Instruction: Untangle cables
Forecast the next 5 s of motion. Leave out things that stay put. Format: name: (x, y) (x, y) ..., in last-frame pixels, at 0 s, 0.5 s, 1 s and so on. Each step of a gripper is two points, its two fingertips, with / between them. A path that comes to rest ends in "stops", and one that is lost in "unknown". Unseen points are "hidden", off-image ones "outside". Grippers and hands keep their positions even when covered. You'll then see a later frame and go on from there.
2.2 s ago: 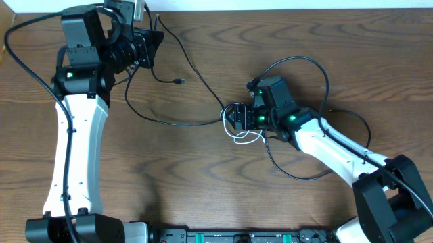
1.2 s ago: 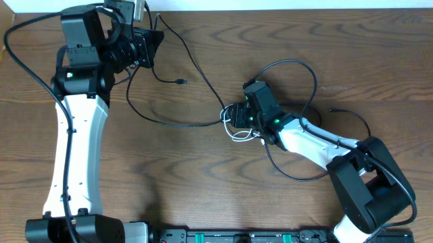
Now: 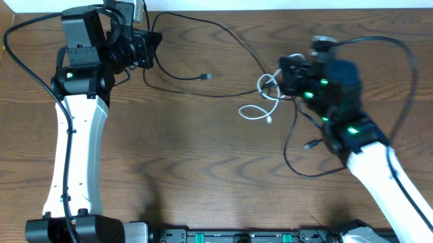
white cable: (268, 92) (267, 101) (265, 110) (231, 110) (221, 109) (221, 109) (221, 109) (221, 109) (220, 109) (219, 107) (218, 104)
black cable: (256, 107) (258, 115) (260, 123) (228, 119) (228, 119) (235, 119) (239, 122) (243, 124) stops
long black cable: (227, 63) (218, 76) (210, 89) (181, 91) (189, 95) (199, 97) (198, 105) (197, 113) stops
robot's left gripper: (158, 35)/(160, 35) (142, 36)/(144, 36) (134, 53)/(135, 54) (61, 73)/(64, 72) (109, 59)/(111, 59) (145, 56)/(149, 56) (173, 55)/(178, 55) (182, 56)/(186, 57) (181, 55)/(186, 57) (179, 50)/(185, 52) (178, 51)/(185, 53)
robot's right gripper: (285, 59)/(285, 59) (377, 69)/(377, 69) (408, 80)/(408, 80) (416, 88)/(416, 88) (354, 89)/(365, 93) (276, 101)/(288, 103) (231, 122)/(242, 121) (224, 119)/(236, 118) (217, 121)/(228, 121) (220, 125)/(220, 125) (221, 99)/(221, 99)

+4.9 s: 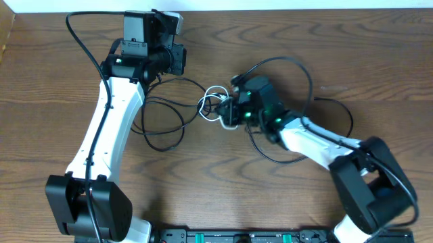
white cable: (218, 107) (219, 96) (225, 105) (226, 103) (237, 96) (244, 91) (244, 88) (236, 84) (220, 88) (215, 95) (225, 97)
black cable: (244, 125) (244, 124) (250, 127) (252, 127) (255, 126) (257, 125) (256, 123) (253, 119) (247, 115) stops
long black cable: (196, 115) (196, 115) (204, 120) (206, 120) (210, 121) (213, 121) (214, 121) (212, 118) (206, 115) (201, 116) (198, 129)
robot's left gripper: (178, 50)/(185, 52) (185, 53)/(192, 55) (207, 64)/(215, 69) (216, 68)/(228, 77) (223, 77)/(237, 87) (234, 86)/(246, 99) (234, 88)/(245, 101) (226, 86)/(227, 87) (194, 76)/(195, 76) (218, 77)/(219, 78) (226, 73)/(227, 74)
robot's right gripper: (216, 107)/(216, 107) (236, 78)/(236, 78) (238, 76)/(238, 76) (243, 72)/(243, 72) (258, 60)/(258, 60) (264, 55)/(264, 55) (264, 53)/(264, 53) (266, 52)/(266, 52) (277, 58)/(279, 58) (252, 75)/(263, 76) (233, 82)/(243, 82)

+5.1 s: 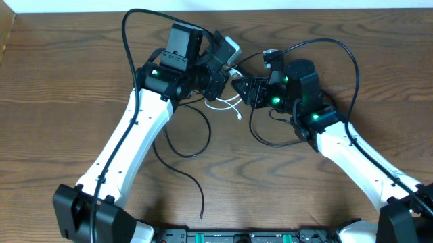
white cable: (226, 97) (230, 95) (236, 87) (210, 70) (155, 70) (174, 79) (212, 91) (230, 103) (236, 106) stops
black cable: (246, 113) (248, 113) (244, 101) (218, 92) (175, 90) (187, 88) (212, 90) (229, 100) (235, 103) (240, 104) (241, 105)
long black cable: (198, 132) (199, 133) (196, 131) (186, 130) (156, 135) (166, 138) (182, 143) (190, 145) (194, 146) (197, 147) (199, 148)
robot's left gripper: (228, 74)/(229, 75) (231, 74)/(232, 75) (211, 62)/(213, 64) (162, 48)/(164, 49) (115, 39)/(116, 40) (154, 43)/(155, 43) (201, 53)/(202, 54) (225, 63)/(226, 65) (228, 64)/(229, 66) (241, 71)/(242, 72) (248, 76)/(249, 77)
robot's right gripper: (233, 82)/(243, 82) (243, 84)/(243, 84) (273, 89)/(273, 89) (299, 88)/(299, 88) (352, 101)/(352, 101) (317, 87)/(325, 92) (254, 83)/(262, 82) (236, 83)/(243, 80) (236, 83)/(243, 79) (231, 85)/(240, 82) (228, 88)/(237, 86)

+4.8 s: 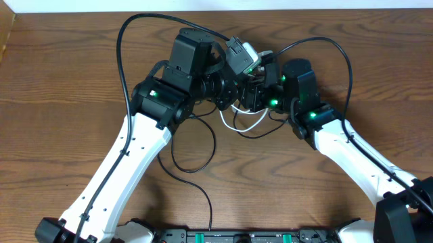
white cable: (242, 108) (235, 110) (231, 112) (241, 105) (259, 97) (276, 91) (289, 87) (287, 88) (279, 89) (273, 93) (271, 99)
black cable: (242, 105) (240, 106) (239, 107) (244, 105) (259, 105) (279, 108) (295, 110) (292, 110) (281, 112) (272, 119) (267, 126)
long black cable: (200, 148) (198, 148) (197, 148) (202, 145) (217, 139) (236, 132) (251, 127) (249, 127) (242, 129) (237, 133) (233, 138)
robot's left gripper: (248, 75)/(249, 77) (248, 76)/(249, 77) (249, 78)/(249, 79) (246, 76)/(247, 77) (209, 57)/(210, 58) (147, 34)/(149, 35) (145, 33)/(147, 35) (184, 39)/(198, 49) (230, 68)/(242, 78) (253, 77)/(263, 88) (260, 85)/(269, 95)
robot's right gripper: (230, 87)/(239, 84) (225, 87)/(233, 84) (216, 90)/(221, 89) (229, 92)/(229, 92) (274, 88)/(274, 88) (316, 100)/(316, 100) (331, 106)/(331, 106) (316, 102)/(316, 102) (295, 101)/(295, 101) (283, 102)/(283, 102) (289, 98)/(289, 98)

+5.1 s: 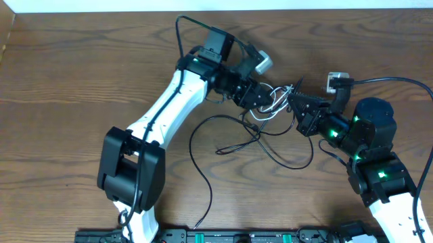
white cable: (271, 100) (274, 99) (273, 97) (264, 91) (246, 81) (231, 72) (237, 81) (245, 88) (258, 90) (268, 92) (273, 96)
black cable: (267, 127) (267, 127) (266, 126) (261, 120) (254, 108) (246, 97) (248, 105) (251, 110) (259, 114) (274, 117) (291, 114)
long black cable: (233, 138) (233, 138) (232, 138) (227, 137) (222, 133) (219, 128) (219, 133) (220, 136) (223, 138) (227, 135) (235, 128)
robot's left gripper: (264, 89)/(272, 100) (279, 104)/(286, 117) (276, 102)/(282, 113) (273, 114)/(274, 115) (241, 83)/(241, 84) (240, 71)/(241, 72) (250, 74)/(251, 75) (267, 84)/(267, 85) (272, 88)/(273, 90) (257, 78)/(258, 80) (185, 42)/(187, 43)
robot's right gripper: (289, 97)/(289, 97) (290, 95)/(290, 95) (290, 93)/(290, 93) (290, 94)/(290, 94) (293, 99)/(293, 99) (279, 98)/(305, 102) (264, 85)/(288, 87) (252, 82)/(273, 82) (260, 83)/(260, 83) (279, 94)/(279, 94) (311, 98)/(311, 98)

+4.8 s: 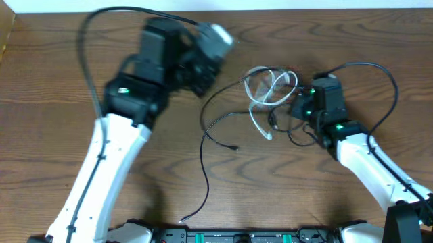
white cable: (268, 95) (280, 97) (275, 96) (269, 95) (266, 96) (260, 101) (254, 107) (257, 108) (258, 108) (259, 109) (260, 111)
black cable: (286, 112) (298, 117) (295, 115) (290, 112) (286, 112) (282, 116) (279, 119) (279, 119) (279, 119) (278, 122) (276, 126)
long black cable: (231, 128) (241, 128) (239, 127) (236, 126) (235, 125) (232, 129) (228, 132) (229, 132) (229, 132) (230, 133) (231, 136)
robot's left gripper: (220, 57)/(221, 58) (175, 40)/(176, 41) (189, 39)/(204, 51) (229, 62)/(240, 73) (247, 71)/(256, 82) (249, 67)/(258, 79) (251, 72)/(260, 84) (264, 91)/(272, 103) (262, 88)/(271, 100) (257, 81)/(267, 93) (259, 90)/(269, 100)
robot's right gripper: (298, 98)/(298, 98) (314, 98)/(314, 98) (301, 92)/(301, 92) (295, 82)/(295, 82) (285, 80)/(285, 80) (277, 82)/(277, 82) (281, 82)/(281, 82) stops

